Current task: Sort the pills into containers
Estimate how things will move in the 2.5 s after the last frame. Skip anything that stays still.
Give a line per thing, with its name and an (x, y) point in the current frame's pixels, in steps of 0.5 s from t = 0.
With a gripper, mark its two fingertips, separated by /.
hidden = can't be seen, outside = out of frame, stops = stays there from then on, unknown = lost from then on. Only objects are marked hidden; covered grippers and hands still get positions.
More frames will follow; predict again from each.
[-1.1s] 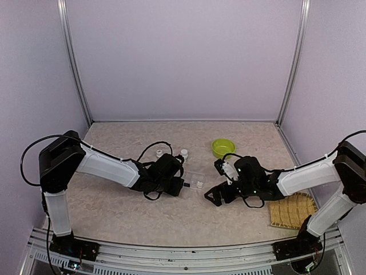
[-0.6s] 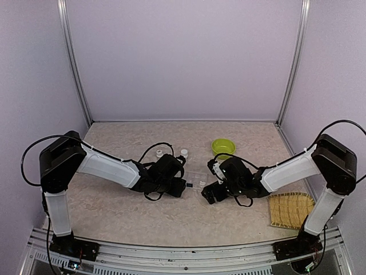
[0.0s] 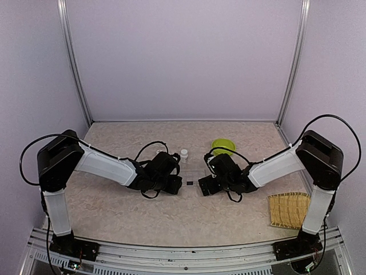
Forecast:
robot's left gripper: (169, 180)/(181, 185) (166, 178)/(178, 182) (157, 169)/(175, 174) (124, 146)/(147, 147) (86, 134)/(107, 128) (80, 135)/(101, 129)
robot's right gripper: (200, 185)/(219, 177) (198, 184)/(218, 176) (203, 184)/(222, 175) (246, 149)/(267, 144) (276, 143)/(296, 144) (291, 131)/(312, 135)

